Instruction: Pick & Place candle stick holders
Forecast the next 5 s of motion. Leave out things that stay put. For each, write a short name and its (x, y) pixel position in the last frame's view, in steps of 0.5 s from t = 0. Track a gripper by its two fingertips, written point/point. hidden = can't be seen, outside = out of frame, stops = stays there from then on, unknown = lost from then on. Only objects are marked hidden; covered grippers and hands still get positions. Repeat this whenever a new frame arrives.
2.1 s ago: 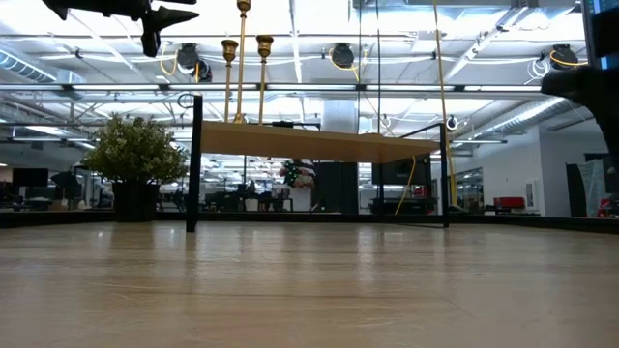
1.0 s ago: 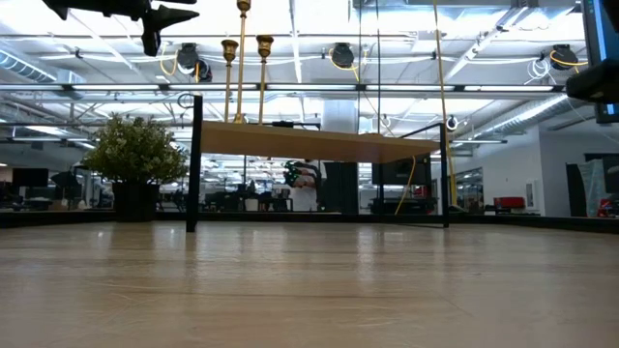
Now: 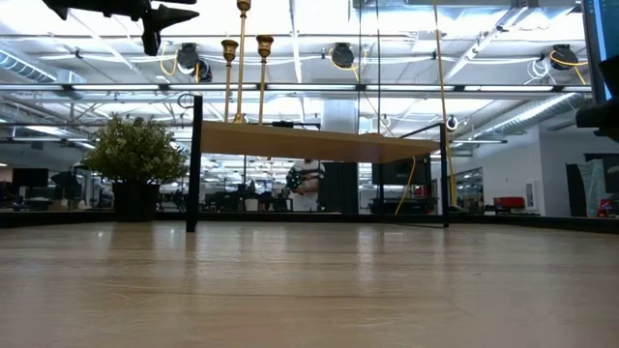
small gray candle holder: hidden hidden hidden hidden hidden (485, 72) (406, 81) (339, 92) (333, 120) (335, 133) (334, 137)
robot's right gripper: outside outside outside outside outside (512, 88)/(473, 95) (366, 62)/(366, 60) (339, 94)/(342, 91) (336, 122)/(340, 122) (339, 133)/(342, 132) (338, 135)/(341, 133)

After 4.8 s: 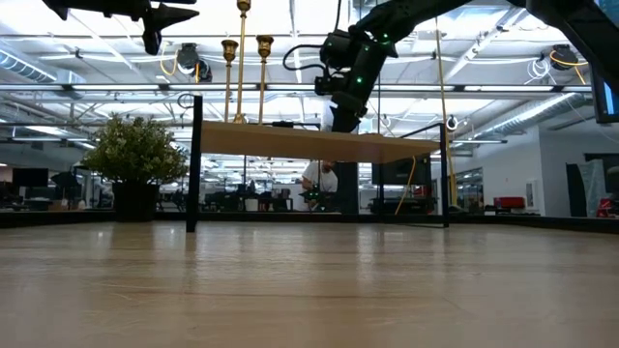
robot's left gripper: (199, 12)/(198, 2) (199, 11)/(198, 2) (199, 11)/(198, 2) (199, 11)/(198, 2) (199, 11)/(198, 1) outside outside outside outside outside outside
robot's right gripper: (340, 136)/(344, 134) (337, 135)/(339, 133) (339, 136)/(341, 133) (337, 128)/(339, 124) (339, 109)/(341, 107) (400, 49)/(401, 58) (431, 33)/(437, 50) (433, 24)/(438, 44) stops

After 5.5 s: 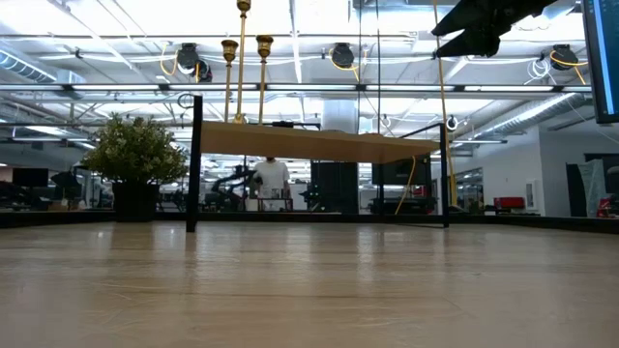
robot's left gripper: outside outside outside outside outside outside outside outside outside (48, 117)/(100, 76) (253, 38)/outside
robot's right gripper: (434, 25)/(438, 43) (434, 25)/(438, 43) (434, 25)/(438, 43) (434, 25)/(438, 43) (434, 25)/(438, 43) (434, 24)/(438, 43) (434, 24)/(438, 43) (433, 18)/(437, 43) (431, 9)/(428, 43) outside/(429, 26) outside/(422, 3)

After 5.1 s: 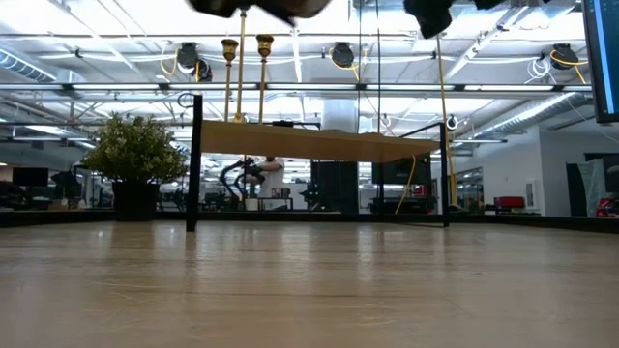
round brown candle holder: (304, 1) (365, 0) hidden hidden hidden hidden hidden hidden hidden (517, 209) hidden
robot's left gripper: (289, 25)/outside (372, 8)/outside (364, 6)/outside (365, 5)/outside (364, 5)/outside (365, 4)/outside (364, 4)/outside (360, 2)/outside outside (355, 5)/outside (330, 31)/outside
robot's right gripper: outside/(412, 3) (419, 7)/(392, 15) (427, 5)/outside outside (395, 1)/outside outside outside outside outside outside (447, 54)/(441, 47)

